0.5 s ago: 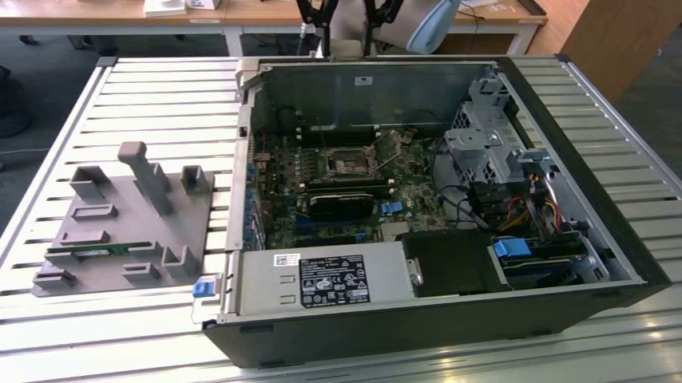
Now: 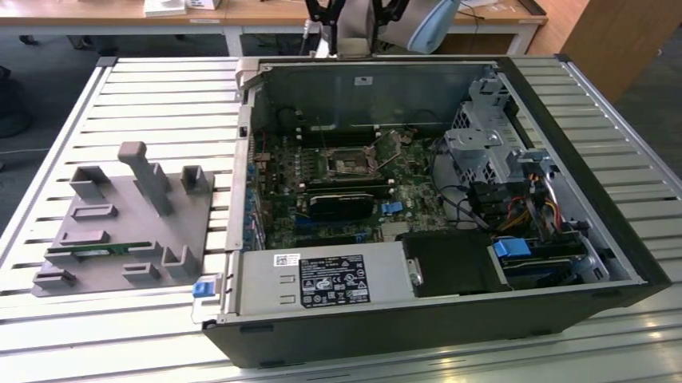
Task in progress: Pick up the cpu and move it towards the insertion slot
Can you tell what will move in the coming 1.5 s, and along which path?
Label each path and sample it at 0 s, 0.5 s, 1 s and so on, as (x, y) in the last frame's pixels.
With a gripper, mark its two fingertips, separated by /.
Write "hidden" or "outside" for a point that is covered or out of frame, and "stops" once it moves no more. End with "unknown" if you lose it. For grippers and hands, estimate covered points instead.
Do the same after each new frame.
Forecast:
CPU in grey holder: (352, 49) (357, 48) (363, 48) (369, 48)
gripper: (369, 49)/(336, 49) (374, 48)/(341, 49) (380, 48)/(346, 49) (385, 48)/(352, 49)

